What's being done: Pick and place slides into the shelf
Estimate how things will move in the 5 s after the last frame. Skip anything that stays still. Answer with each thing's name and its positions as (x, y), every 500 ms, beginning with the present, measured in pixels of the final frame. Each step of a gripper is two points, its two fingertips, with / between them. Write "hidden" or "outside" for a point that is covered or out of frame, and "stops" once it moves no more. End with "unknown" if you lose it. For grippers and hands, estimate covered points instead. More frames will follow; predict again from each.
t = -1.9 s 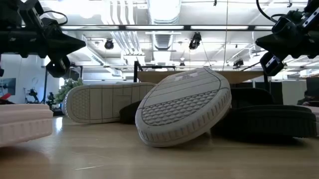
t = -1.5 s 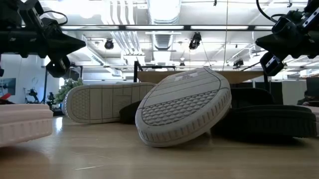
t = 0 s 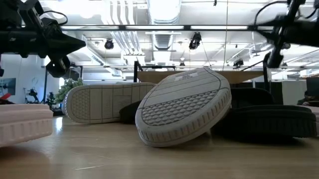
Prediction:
robot's left gripper: (85, 50)/(85, 50) (85, 50)/(85, 50) (85, 50)/(85, 50) (87, 50)/(87, 50) (89, 39)/(89, 39) (90, 38)/(90, 38) (90, 39)/(90, 38) (91, 41)/(91, 41) (92, 44)/(92, 44) stops
robot's right gripper: (248, 24)/(248, 24) (236, 21)/(236, 28) (218, 33)/(224, 47) (214, 54)/(221, 67) (207, 54)/(213, 68) (203, 63)/(209, 76) (191, 62)/(198, 75) (192, 64)/(200, 77) (194, 65)/(203, 78) (193, 63)/(200, 76) (190, 69)/(198, 83)

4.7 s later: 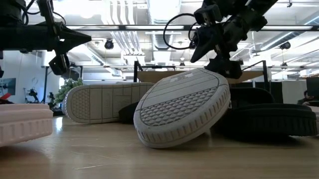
light grey slide sandal: (182, 108) (180, 108) (177, 108) (174, 109) (173, 109) (168, 105) (150, 90) (131, 59) (167, 29) (214, 34) (250, 56)
robot's right gripper: (193, 63)/(200, 76) (185, 71)/(193, 85) (181, 67)/(186, 76) (176, 69)/(184, 82) (165, 61)/(174, 78) (169, 68)/(175, 78) (169, 69)/(171, 73) (140, 13)/(141, 17) outside outside (244, 11)/(241, 11)

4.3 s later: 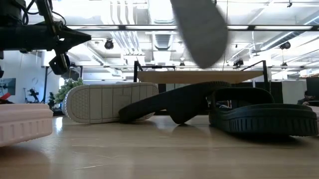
light grey slide sandal: (199, 25) (236, 47) (272, 69) (302, 90) (311, 103) (314, 108) stops
light grey slide sandal: (111, 103) (111, 103) (111, 103) (111, 103) (111, 103) (111, 103) (111, 103) (111, 103) (113, 102) (117, 99) (113, 101)
robot's left gripper: (92, 43)/(92, 43) (92, 46)/(92, 46) (92, 46)/(92, 45) (92, 46)/(92, 45) (92, 49)/(92, 49) (92, 49)/(92, 48) (78, 77)/(78, 77) (83, 91)/(83, 90) (101, 92)/(101, 92) (126, 84)/(126, 84) (128, 53)/(128, 53)
robot's right gripper: outside outside (260, 35)/(256, 33) (303, 71)/(295, 66) outside outside (210, 60)/(223, 65) (176, 61)/(187, 69) (175, 62)/(186, 69) (175, 62)/(185, 69) (161, 47)/(167, 54)

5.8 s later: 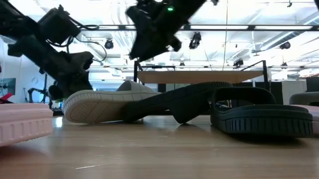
light grey slide sandal: (112, 103) (112, 103) (112, 103) (115, 102) (124, 97) (177, 67) (215, 60) (251, 76) (267, 88) (262, 87) (260, 88)
black slide sandal: (177, 101) (177, 101) (177, 101) (178, 101) (178, 101) (189, 100) (194, 98) (198, 97) (197, 98) (194, 100) (193, 100)
black slide sandal: (261, 114) (261, 114) (261, 114) (260, 114) (259, 114) (259, 114) (253, 113) (248, 113) (244, 114) (239, 115) (237, 115)
robot's left gripper: (97, 100)/(97, 100) (106, 107)/(106, 107) (113, 99)/(113, 99) (111, 96)/(111, 96) (110, 96)/(110, 96) (108, 94)/(108, 94) (106, 96)/(106, 96) (105, 96)/(105, 96) (106, 96)/(106, 96) (106, 96)/(106, 96) (108, 92)/(108, 92)
robot's right gripper: (130, 60)/(137, 61) (127, 70)/(136, 69) (130, 83)/(139, 81) (132, 88)/(141, 86) (141, 81)/(141, 81) (190, 50)/(190, 50) (246, 64)/(246, 64) (276, 69)/(276, 69) (285, 76)/(286, 76) (297, 73)/(308, 68) (261, 43)/(266, 44)

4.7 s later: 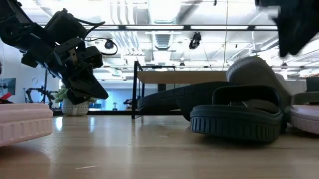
light grey slide sandal: (260, 88) (260, 88) (261, 89) (261, 89) (261, 89) (261, 90) (263, 92) (266, 95) stops
robot's left gripper: (106, 96)/(106, 96) (111, 86)/(111, 86) (98, 68)/(98, 68) (93, 76)/(93, 76) (89, 77)/(89, 76) (114, 90)/(114, 90) (142, 97)/(142, 97) (139, 74)/(136, 78) (151, 84)/(150, 94) (161, 91)/(161, 102) (167, 94)/(167, 101)
robot's right gripper: (281, 55)/(291, 53) (249, 50)/(254, 50) (233, 59)/(241, 62) (224, 58)/(231, 61) (220, 74)/(215, 72) (232, 77)/(229, 73) (239, 77)/(237, 74) (249, 76)/(248, 72) (242, 63)/(244, 62) (228, 34)/(237, 38) (230, 33)/(239, 37)

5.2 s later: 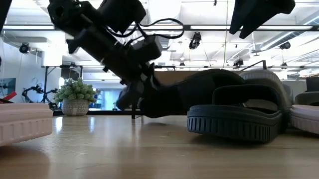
light grey slide sandal: (266, 94) (260, 108) (259, 108) (259, 108) (259, 108) (259, 108) (259, 108) (259, 108) hidden (257, 109) (257, 109)
black slide sandal: (192, 93) (168, 77) (160, 80) (150, 92) (139, 105) (135, 110) stops
black slide sandal: (236, 115) (239, 112) (239, 112) (239, 112) (239, 112) (239, 113) (239, 113) (239, 113) (247, 99) (222, 60) (195, 63)
robot's left gripper: (164, 95)/(163, 98) (140, 78)/(141, 76) (138, 90)/(141, 86) (123, 109)/(128, 104) (103, 117)/(117, 102) (98, 82)/(105, 64) (86, 81)/(85, 69) (90, 75)/(87, 66) (90, 77)/(87, 67) (93, 74)/(90, 65) (96, 72)/(94, 62)
robot's right gripper: (232, 35)/(241, 38) (234, 35)/(242, 37) (232, 34)/(240, 37) (232, 34)/(241, 37) (235, 36)/(243, 38) (266, 52)/(266, 55) (259, 78)/(255, 76) (245, 98)/(246, 91) (246, 91)/(248, 88) (217, 62)/(217, 62) (192, 64)/(192, 64)

